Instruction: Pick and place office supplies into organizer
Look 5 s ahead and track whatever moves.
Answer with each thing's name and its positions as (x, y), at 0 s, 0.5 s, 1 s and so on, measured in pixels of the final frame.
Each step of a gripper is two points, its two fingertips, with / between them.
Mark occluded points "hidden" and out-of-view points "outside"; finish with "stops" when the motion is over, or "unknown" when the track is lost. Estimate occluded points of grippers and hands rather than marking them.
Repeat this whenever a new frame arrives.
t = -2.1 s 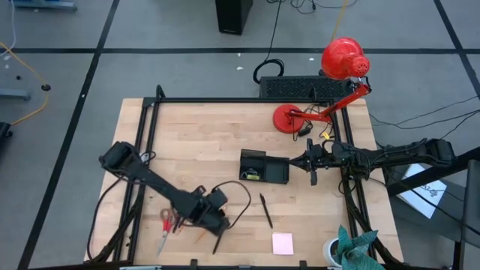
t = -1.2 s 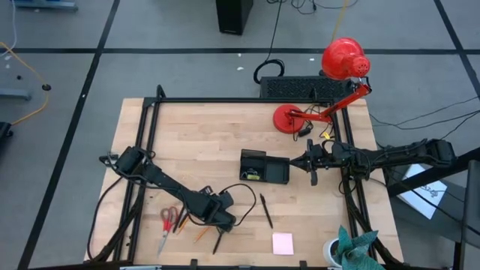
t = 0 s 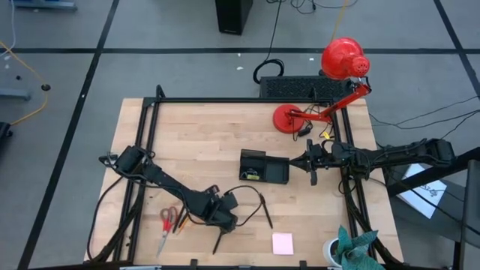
orange pencil: hidden hidden hidden hidden (253, 196) (242, 212) hidden hidden hidden hidden hidden
robot's left gripper: (230, 207)/(231, 208) (248, 196)/(248, 197) (264, 168)/(264, 169) (274, 155)/(274, 156) (277, 151)/(277, 152) (276, 155)/(276, 156) (264, 172)/(264, 172) (247, 204)/(247, 206) (249, 220)/(246, 229) (245, 219)/(242, 227) (243, 224)/(243, 225)

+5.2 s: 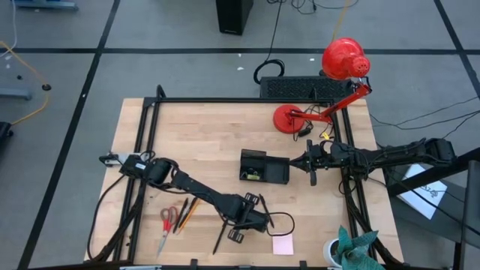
orange pencil: hidden hidden hidden (265, 155) (264, 155) (263, 153) (263, 153) (267, 177) (270, 193) stops
robot's left gripper: (246, 223)/(246, 223) (262, 200)/(262, 200) (279, 162)/(279, 163) (281, 158)/(281, 158) (276, 157)/(276, 158) (273, 156)/(273, 157) (276, 154)/(276, 154) (276, 157)/(276, 157) (270, 166)/(270, 167) (253, 213)/(252, 214) (246, 228)/(246, 228)
robot's right gripper: (288, 163)/(288, 163) (288, 163)/(288, 163) (288, 164)/(288, 163) (289, 165)/(289, 164) (289, 165)/(289, 165) (289, 165)/(289, 165) (289, 165)/(289, 165) (289, 167)/(289, 167) (289, 167)/(289, 167) (290, 178)/(290, 178) (283, 195)/(283, 195)

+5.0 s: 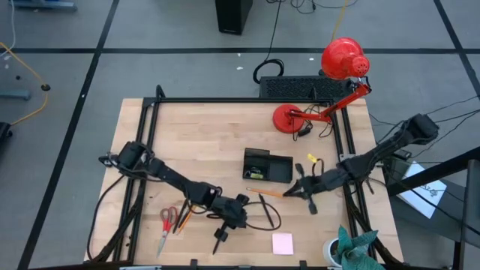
orange pencil: (269, 193) (269, 193) (269, 193) (269, 193) (269, 193) (272, 194) (273, 200) (273, 207) stops
robot's left gripper: (246, 228)/(246, 228) (240, 218)/(240, 218) (241, 218)/(241, 218) (241, 218)/(241, 218) (241, 217)/(241, 218) (242, 217)/(242, 218) (243, 217)/(243, 217) (245, 215)/(245, 216) (237, 205)/(237, 205) (211, 211)/(211, 211) (181, 215)/(181, 216)
robot's right gripper: (283, 195)/(283, 195) (272, 201)/(272, 200) (270, 199)/(270, 198) (276, 201)/(275, 195) (275, 196)/(275, 189) (277, 194)/(277, 193) (276, 196)/(276, 196) (274, 202)/(274, 202) (273, 199)/(273, 199) (273, 192)/(273, 192) (275, 193)/(275, 193)

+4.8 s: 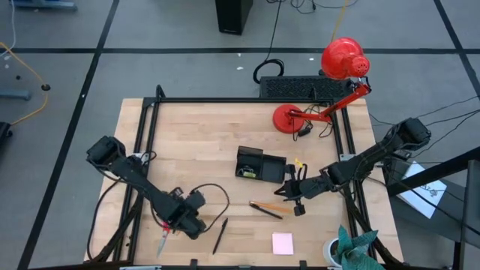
red-handled scissors: (167, 227) (167, 227) (167, 228) (167, 229) (167, 229) hidden hidden hidden (213, 167) (255, 158) (258, 156)
robot's left gripper: (193, 211)/(194, 211) (174, 211)/(175, 212) (171, 202)/(175, 211) (167, 204)/(171, 211) (169, 204)/(172, 211) (173, 205)/(176, 211) (178, 206)/(178, 207) (192, 188)/(193, 188) (224, 159)/(224, 160) (274, 158)/(274, 159) (281, 157)/(280, 158)
robot's right gripper: (274, 193)/(274, 193) (275, 193)/(275, 193) (275, 193)/(275, 193) (274, 193)/(274, 193) (274, 193)/(274, 193) (274, 193)/(274, 193) (274, 193)/(274, 193) (274, 193)/(274, 193) (279, 189)/(279, 189) (293, 181)/(293, 181) (297, 178)/(297, 178)

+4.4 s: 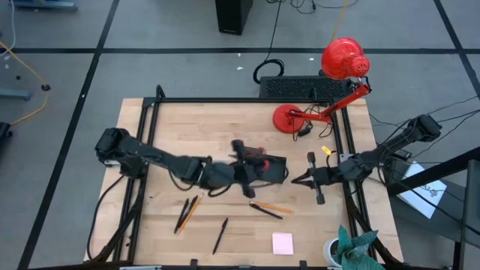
robot's left gripper: (268, 158)/(268, 159) (281, 156)/(281, 157) (271, 148)/(271, 149) (273, 150)/(273, 151) (273, 151)/(273, 152) (268, 148)/(268, 148) (265, 148)/(265, 149) (264, 147)/(265, 153) (267, 144)/(267, 155) (267, 145)/(267, 156) (240, 143)/(241, 154)

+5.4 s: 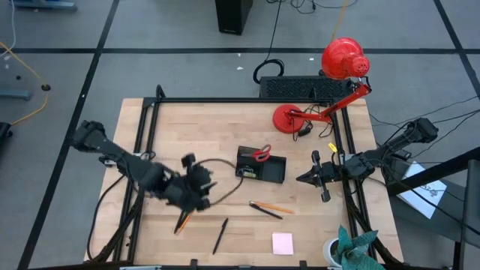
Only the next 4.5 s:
robot's left gripper: (215, 174)/(218, 183) (208, 197)/(212, 205) (204, 193)/(210, 200) (203, 196)/(206, 201) (200, 196)/(204, 201) (211, 191)/(212, 192) (207, 184)/(210, 188) (197, 197)/(202, 204) stops

